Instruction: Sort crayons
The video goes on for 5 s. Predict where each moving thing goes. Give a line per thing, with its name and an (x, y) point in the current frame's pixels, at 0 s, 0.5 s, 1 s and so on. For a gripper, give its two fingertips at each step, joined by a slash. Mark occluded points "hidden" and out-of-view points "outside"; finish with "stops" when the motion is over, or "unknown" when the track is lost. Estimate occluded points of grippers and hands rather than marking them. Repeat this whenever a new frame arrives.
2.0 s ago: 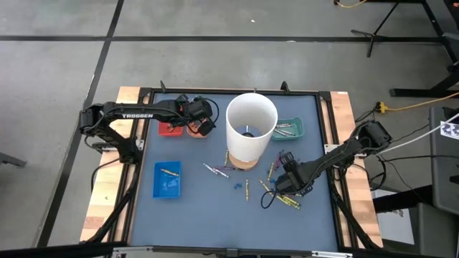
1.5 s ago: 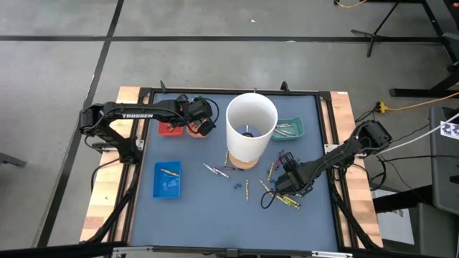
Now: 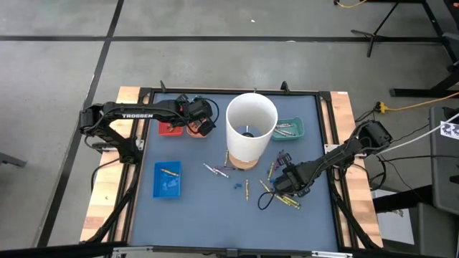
purple crayon: hidden hidden hidden hidden hidden (238, 190) (232, 188) (230, 186) (229, 186) stops
robot's left gripper: (200, 111)/(202, 114) (201, 111)/(204, 114) (206, 119)/(208, 123) (207, 146)/(209, 150) (214, 183)/(214, 188) (214, 186)/(214, 191) (219, 183)/(220, 188) (225, 185)/(224, 190) (227, 182)/(227, 187) (228, 182)/(228, 184) (228, 183)/(228, 183)
robot's right gripper: (288, 174)/(288, 173) (285, 176)/(284, 175) (276, 176)/(276, 175) (273, 176)/(272, 175) (253, 184)/(253, 183) (230, 191)/(230, 189) (227, 190)/(227, 188) stops

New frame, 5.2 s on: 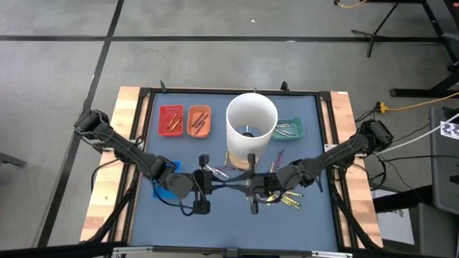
purple crayon: (227, 183) (224, 177) hidden hidden hidden hidden hidden hidden hidden hidden (193, 125)
yellow crayon: hidden hidden hidden hidden hidden hidden (266, 187) (266, 187) (266, 187) (262, 188) (255, 188)
robot's left gripper: (227, 183)/(227, 183) (225, 176)/(225, 177) (211, 146)/(211, 146) (198, 120)/(199, 120) (195, 114)/(197, 115) (195, 113)/(198, 116) (195, 114)/(198, 117) (196, 114)/(198, 117) (196, 114)/(199, 116) (199, 120)/(201, 123) (204, 145)/(206, 149)
robot's right gripper: (226, 188)/(226, 184) (232, 186)/(231, 178) (263, 191)/(261, 184) (266, 190)/(264, 183) (267, 189)/(265, 183) (267, 189)/(267, 183) (267, 187)/(268, 181) (264, 189)/(265, 183) (264, 188)/(265, 185) (264, 187)/(265, 186) (259, 188)/(259, 188)

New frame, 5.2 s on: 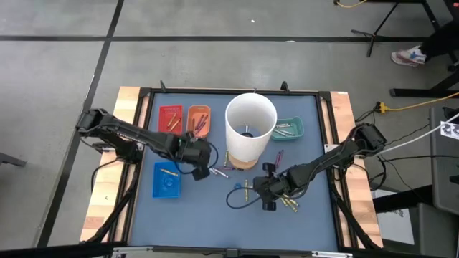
yellow crayon: (252, 188) (243, 188) (232, 189) (229, 184) (226, 181) (225, 181) (225, 181) (225, 181) (224, 181) hidden hidden
robot's left gripper: (204, 154)/(205, 157) (213, 176)/(213, 179) (218, 184)/(218, 188) (223, 184)/(223, 188) (225, 180)/(225, 184) (226, 180)/(226, 185) (226, 182)/(226, 182) (226, 182)/(226, 183) (223, 181)/(223, 182) (207, 180)/(207, 180) (182, 175)/(182, 176)
robot's right gripper: (257, 188)/(257, 187) (243, 187)/(243, 186) (229, 191)/(229, 190) (227, 181)/(227, 180) (227, 181)/(227, 180) (227, 181)/(227, 180) (227, 181)/(227, 180) (227, 181)/(227, 180) (231, 185)/(231, 179) (254, 188)/(254, 182) (260, 186)/(259, 180)

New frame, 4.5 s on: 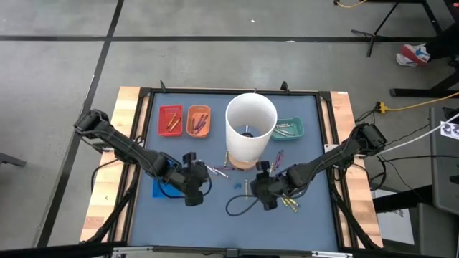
yellow crayon: (247, 190) (247, 190) (247, 190) (247, 190) (247, 190) (247, 190) (247, 190) hidden hidden (232, 191) (227, 189)
robot's left gripper: (207, 180)/(207, 180) (182, 175)/(182, 176) (164, 171)/(164, 171) (164, 169)/(166, 172) (167, 165)/(170, 168) (167, 164)/(171, 167) (168, 164)/(171, 168) (169, 164)/(172, 168) (170, 165)/(173, 169) (192, 170)/(194, 175) (205, 181)/(207, 186)
robot's right gripper: (254, 188)/(254, 182) (260, 186)/(259, 180) (259, 187)/(258, 181) (253, 190)/(252, 184) (252, 197)/(248, 192) (251, 194)/(247, 189) (249, 193)/(245, 189) (249, 193)/(246, 190) (248, 192)/(248, 192) (241, 192)/(241, 192) (226, 187)/(226, 187)

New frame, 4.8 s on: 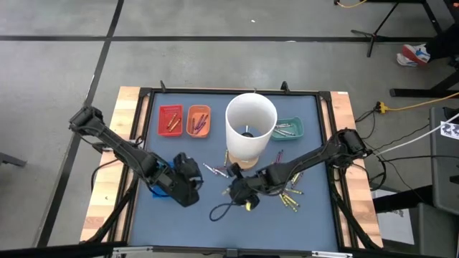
yellow crayon: (229, 190) (226, 188) (223, 187) (222, 186) (221, 186) (221, 186) (220, 186) (220, 186) (220, 186) (207, 185) (194, 183)
robot's left gripper: (202, 177)/(203, 182) (207, 183)/(208, 188) (214, 186)/(214, 191) (216, 186)/(216, 192) (216, 185)/(217, 191) (215, 186)/(216, 189) (215, 187)/(215, 188) (215, 187)/(215, 188) (215, 187)/(216, 188) (212, 189)/(212, 189) (193, 183)/(193, 184)
robot's right gripper: (230, 188)/(230, 187) (221, 188)/(221, 187) (220, 186)/(220, 185) (220, 185)/(220, 185) (218, 186)/(218, 185) (218, 186)/(218, 185) (218, 186)/(218, 185) (218, 186)/(218, 185) (218, 186)/(218, 185) (223, 187)/(222, 182) (242, 191)/(241, 186)

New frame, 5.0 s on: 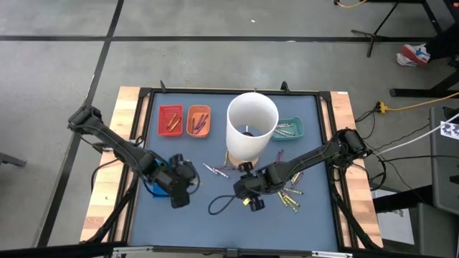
yellow crayon: (194, 183) (186, 184) (178, 185) (173, 186) hidden hidden hidden hidden hidden hidden hidden
robot's left gripper: (193, 183)/(193, 184) (164, 176)/(164, 176) (161, 173)/(163, 174) (164, 168)/(167, 172) (165, 169)/(168, 172) (167, 168)/(170, 171) (168, 168)/(171, 171) (168, 168)/(171, 171) (168, 169)/(171, 172) (179, 167)/(181, 170) (188, 165)/(190, 169)
robot's right gripper: (242, 191)/(241, 186) (257, 187)/(256, 182) (277, 187)/(276, 182) (286, 181)/(285, 176) (295, 180)/(295, 175) (299, 195)/(299, 190) stops

